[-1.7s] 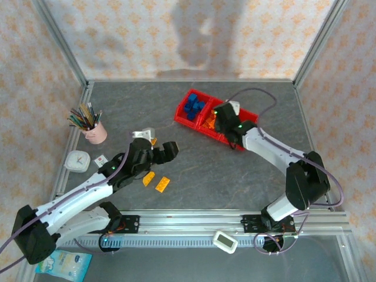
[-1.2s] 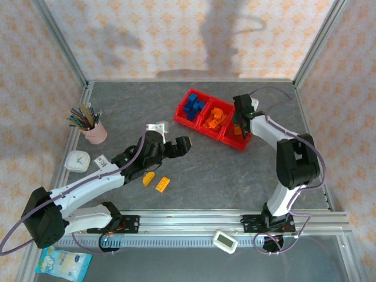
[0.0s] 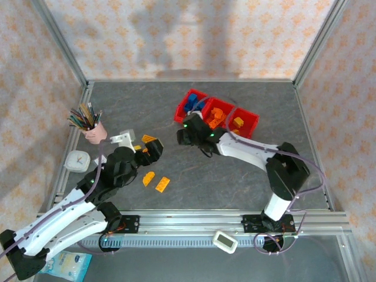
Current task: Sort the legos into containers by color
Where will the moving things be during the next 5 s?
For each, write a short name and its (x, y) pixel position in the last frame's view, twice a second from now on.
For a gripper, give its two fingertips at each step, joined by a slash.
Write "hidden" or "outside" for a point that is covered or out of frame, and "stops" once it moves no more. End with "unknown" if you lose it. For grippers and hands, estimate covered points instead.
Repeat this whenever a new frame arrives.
small yellow lego brick: (146, 154) (146, 154) hidden hidden hidden hidden hidden hidden (234, 126) stops
robot's left gripper: (140, 146)/(158, 141) (126, 153)/(143, 145) (119, 156)/(137, 146) (119, 156)/(137, 146) (131, 150)/(150, 144) (153, 142)/(173, 139) (157, 140)/(176, 138) (153, 138)/(172, 135) (139, 143)/(158, 138) (124, 152)/(142, 143) (121, 153)/(138, 144)
robot's right gripper: (182, 135)/(196, 133) (151, 146)/(166, 140) (140, 154)/(152, 147) (145, 152)/(150, 149) (178, 130)/(184, 129) (233, 121)/(239, 122) (240, 121)/(246, 124) (228, 114)/(240, 117) (178, 135)/(193, 131) (150, 145)/(164, 137) (145, 144)/(155, 136)

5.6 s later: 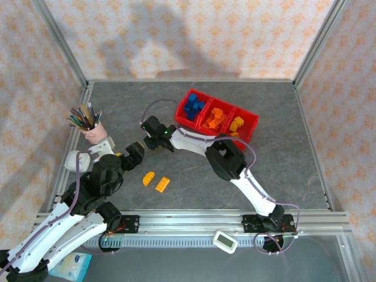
robot's left gripper: (120, 153)/(138, 144) (136, 147)/(154, 141) (157, 140)/(176, 137) (159, 139)/(178, 136) (152, 137)/(170, 134) (132, 148)/(150, 141) (118, 158)/(135, 147) (115, 160)/(132, 149) (114, 160)/(132, 148) (121, 152)/(140, 143) (150, 142)/(169, 137)
robot's right gripper: (150, 142)/(154, 138) (182, 125)/(188, 124) (229, 118)/(235, 119) (235, 119)/(246, 122) (206, 120)/(220, 120) (167, 156)/(183, 149) (146, 179)/(161, 167) (139, 183)/(153, 169) (143, 180)/(152, 170) (161, 152)/(173, 147) (228, 116)/(240, 118)

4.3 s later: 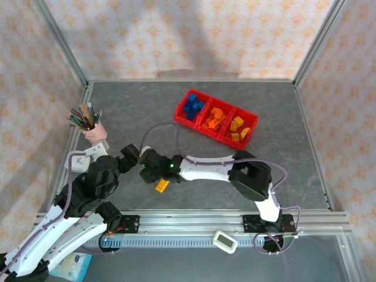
robot's left gripper: (115, 157)/(133, 147) (139, 144)/(158, 138) (155, 140)/(173, 135) (153, 137)/(171, 133) (136, 146)/(155, 140) (122, 156)/(139, 147) (119, 158)/(136, 149) (119, 158)/(136, 149) (119, 159)/(137, 149) (120, 158)/(137, 149) (131, 152)/(149, 144)
robot's right gripper: (145, 173)/(155, 164) (203, 125)/(215, 125) (238, 115)/(251, 119) (226, 114)/(242, 117) (181, 146)/(200, 145) (164, 181)/(182, 177) (157, 183)/(175, 179) (165, 186)/(179, 183) (174, 191)/(188, 188) (179, 190)/(185, 188) (197, 158)/(204, 158)

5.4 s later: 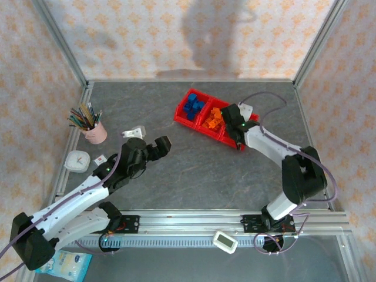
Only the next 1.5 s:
robot's left gripper: (148, 145)/(166, 139) (119, 129)/(139, 120) (103, 139)/(124, 133) (103, 133)/(124, 128)
robot's right gripper: (234, 124)/(242, 127) (262, 114)/(281, 126) (266, 131)/(285, 141) (256, 128)/(276, 134)

